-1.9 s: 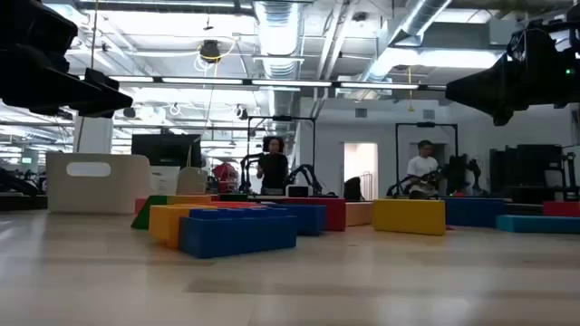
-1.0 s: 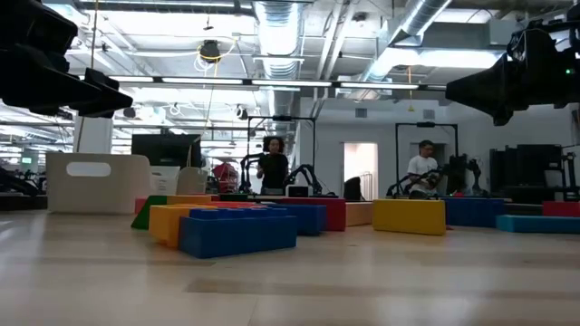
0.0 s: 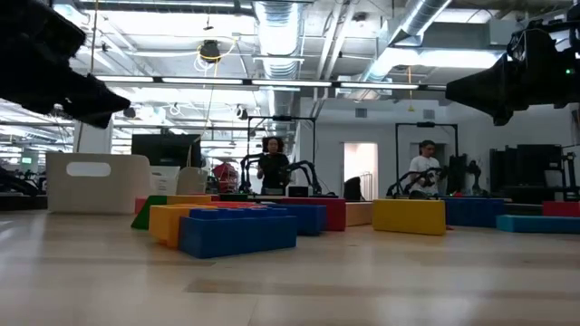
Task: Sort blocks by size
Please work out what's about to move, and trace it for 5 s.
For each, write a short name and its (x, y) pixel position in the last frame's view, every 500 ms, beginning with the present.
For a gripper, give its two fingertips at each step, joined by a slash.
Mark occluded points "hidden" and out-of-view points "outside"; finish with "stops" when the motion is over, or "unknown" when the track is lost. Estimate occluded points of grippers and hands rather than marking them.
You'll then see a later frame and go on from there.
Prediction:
robot's left gripper: (126, 115)/(102, 102) (133, 119)/(119, 101) (174, 86)/(163, 71) (214, 137)/(212, 137) (228, 164)/(231, 164) (235, 193)/(240, 194) (228, 206)/(233, 207) (228, 211)/(231, 212) (224, 153)/(227, 154) (174, 160)/(180, 164) (214, 151)/(223, 156)
robot's right gripper: (445, 93)/(444, 101) (445, 90)/(444, 99) (446, 79)/(444, 92) (435, 100)/(431, 113) (401, 96)/(399, 115) (388, 102)/(385, 119) (387, 99)/(385, 117) (388, 100)/(385, 118) (389, 107)/(387, 124) (389, 108)/(387, 125) (385, 108)/(384, 126)

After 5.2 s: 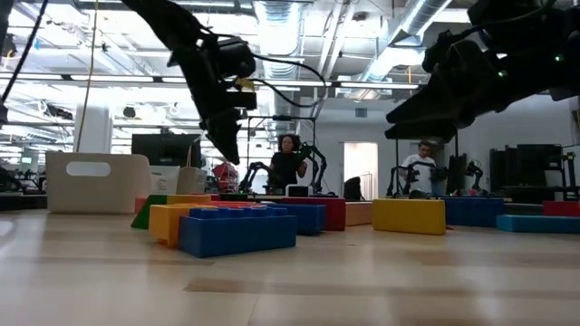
wide red toy brick: (158, 206) (147, 207) (135, 207) (124, 207) stops
red cube block: hidden hidden hidden hidden hidden (223, 185) (216, 167) hidden hidden hidden hidden
robot's left gripper: (232, 161)/(236, 164) (222, 173)/(214, 176) (215, 204)/(209, 206) (216, 205)/(215, 206) (223, 195)/(223, 195) (225, 181)/(225, 181) (205, 132)/(205, 132) (196, 129)/(196, 129) (223, 152)/(225, 155) (219, 181)/(217, 188) (208, 199)/(202, 204)

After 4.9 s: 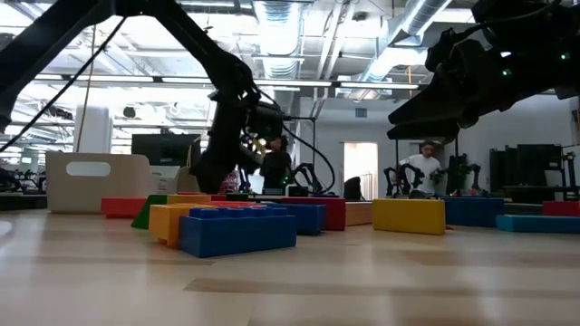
red cube block: hidden hidden hidden (219, 152) (185, 159) hidden hidden hidden hidden hidden hidden
red rectangular block: (193, 201) (193, 201) (193, 201) (193, 201) (193, 201) (193, 201) (193, 201) (193, 201) (193, 201) (193, 201) (169, 140)
robot's left gripper: (209, 196)/(203, 202) (208, 201)/(207, 201) (228, 181)/(228, 181) (217, 144)/(217, 144) (179, 153)/(179, 153) (174, 156)/(174, 159) (206, 137)/(203, 142) (199, 171)/(196, 173) (205, 196)/(203, 197) (197, 207)/(195, 209) (172, 141)/(172, 144)
robot's right gripper: (388, 122)/(387, 137) (387, 120)/(387, 135) (389, 119)/(388, 135) (393, 118)/(390, 135) (395, 120)/(392, 137) (394, 119)/(392, 137) (394, 121)/(392, 138) (392, 114)/(390, 132) (393, 106)/(390, 126) stops

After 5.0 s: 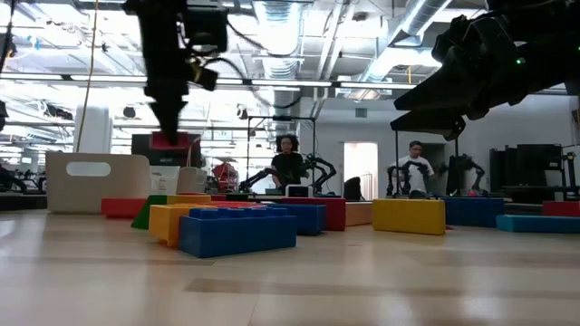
dark green block: (234, 201) (234, 201) (234, 201) (234, 201) (228, 187) (207, 161) (174, 152) hidden hidden hidden hidden
robot's left gripper: (172, 141)/(172, 144) (144, 152)/(149, 160) (213, 174)/(216, 175) (232, 202)/(237, 207) (228, 198)/(228, 199) (208, 137)/(209, 139) (173, 137)/(181, 146) (200, 157)/(187, 159) (205, 186)/(189, 191) (192, 210)/(185, 213) (203, 150)/(201, 153)

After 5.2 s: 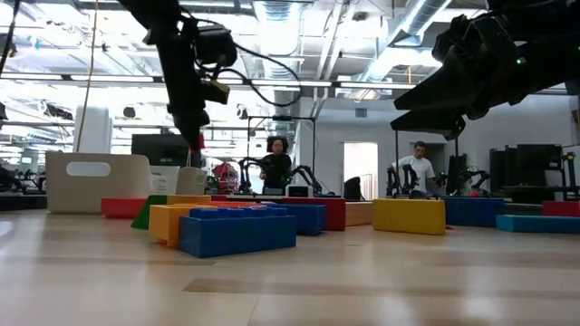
robot's left gripper: (195, 143)/(196, 147) (175, 159)/(181, 166) (186, 136)/(195, 137) (197, 110)/(205, 98) (199, 114)/(207, 101) (213, 113)/(226, 102) (221, 108)/(235, 96) (225, 100)/(238, 88) (218, 104)/(230, 92) (214, 94)/(221, 82) (216, 99)/(224, 85)
robot's right gripper: (394, 108)/(391, 128) (393, 110)/(390, 126) (353, 40)/(362, 63) (323, 23)/(338, 47) (314, 68)/(331, 88) (386, 149)/(404, 157) (366, 158)/(368, 165) (349, 191)/(347, 192) (351, 212)/(349, 210) (340, 195)/(341, 195) (281, 118)/(283, 121)

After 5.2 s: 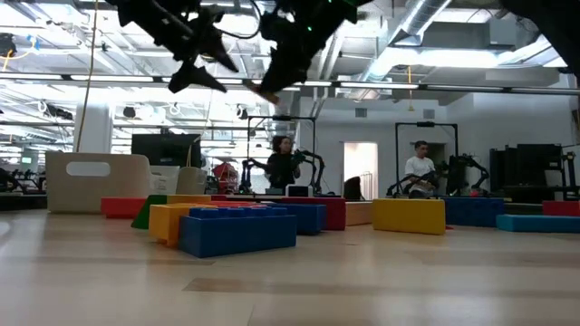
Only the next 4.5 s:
thin wooden block: (261, 91) (253, 83) (245, 76) (198, 91) hidden hidden hidden hidden hidden hidden
robot's left gripper: (228, 91)/(238, 74) (235, 87)/(247, 69) (239, 87)/(247, 74) (217, 94)/(219, 91) (116, 129)/(124, 125) (151, 115)/(169, 102) (163, 105)/(182, 91) (168, 104)/(188, 90) (170, 103)/(188, 89) (195, 93)/(203, 76)
robot's right gripper: (261, 92)/(264, 95) (254, 85)/(258, 87) (243, 74)/(247, 77) (256, 80)/(263, 85) (289, 104)/(295, 111) (326, 142)/(329, 145) (387, 189)/(400, 191) (391, 207)/(407, 208) (380, 209)/(388, 209) (352, 164)/(354, 166)

